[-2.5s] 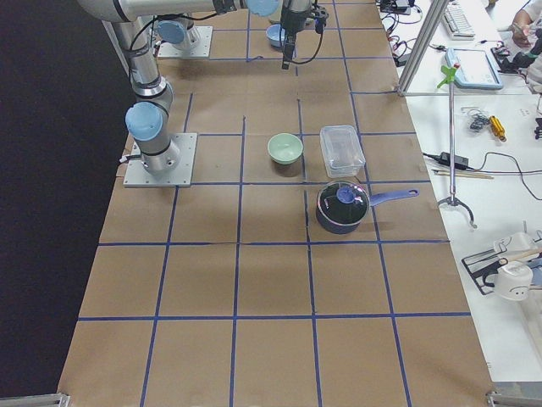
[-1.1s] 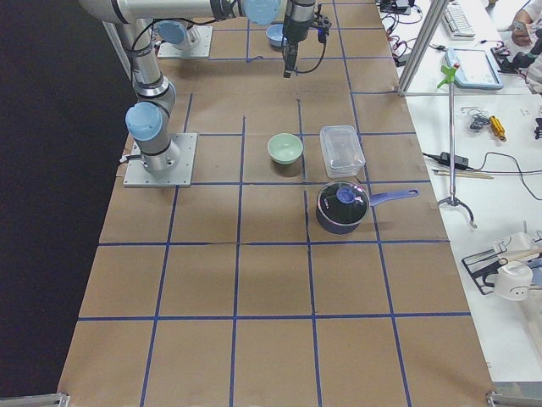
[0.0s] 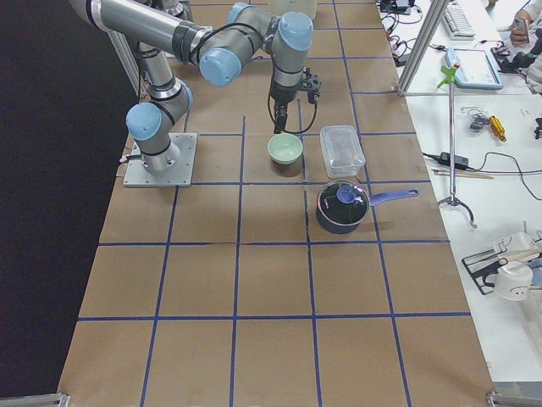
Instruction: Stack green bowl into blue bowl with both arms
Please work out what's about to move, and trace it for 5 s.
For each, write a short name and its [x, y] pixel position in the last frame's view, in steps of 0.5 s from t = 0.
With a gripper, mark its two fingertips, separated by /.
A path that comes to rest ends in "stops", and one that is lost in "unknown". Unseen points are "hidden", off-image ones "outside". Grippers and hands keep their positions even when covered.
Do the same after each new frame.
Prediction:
blue bowl: hidden hidden hidden hidden hidden [279, 36] [280, 36] [281, 36] [286, 43] [296, 56] [304, 69]
right gripper: [279, 133]/[280, 127] [280, 131]/[282, 125] [281, 128]/[283, 122] [280, 129]/[282, 124] [281, 140]/[282, 134] [281, 153]/[282, 146] [280, 161]/[281, 154] [278, 166]/[279, 160] [280, 166]/[282, 161] [286, 162]/[287, 158] [292, 157]/[292, 154]
left gripper: [278, 20]/[279, 17] [278, 20]/[279, 16] [279, 19]/[279, 15] [279, 19]/[279, 16] [278, 27]/[279, 23] [278, 35]/[279, 32] [279, 40]/[279, 37] [280, 42]/[281, 39] [286, 50]/[287, 48] [296, 62]/[297, 60] [306, 74]/[306, 71]

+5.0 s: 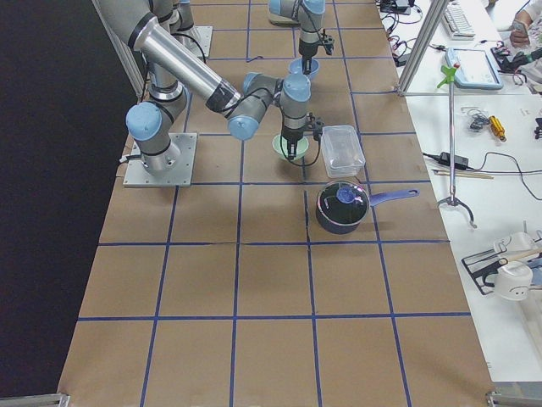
green bowl: [290, 147] [292, 129] [294, 112] [296, 95] [299, 80] [302, 65] [302, 57] [300, 63] [298, 74] [297, 81] [297, 82]
blue bowl: [304, 69] [302, 74] [299, 80] [297, 85] stops
right gripper: [291, 159]/[292, 155] [294, 142]/[295, 139] [297, 126]/[298, 122] [299, 109]/[300, 106] [301, 93]/[301, 89] [303, 76]/[303, 73] [301, 68]/[302, 65] [299, 73]/[299, 69] [297, 84]/[297, 80] [298, 87]/[298, 83] [301, 82]/[302, 77]

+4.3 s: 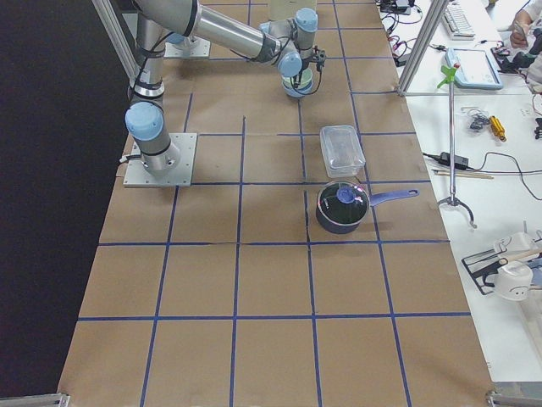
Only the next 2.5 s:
right gripper: [296, 89]/[296, 86] [300, 84]/[300, 80] [304, 79]/[304, 74] [295, 75]/[297, 70] [285, 71]/[287, 67] [279, 69]/[281, 64]

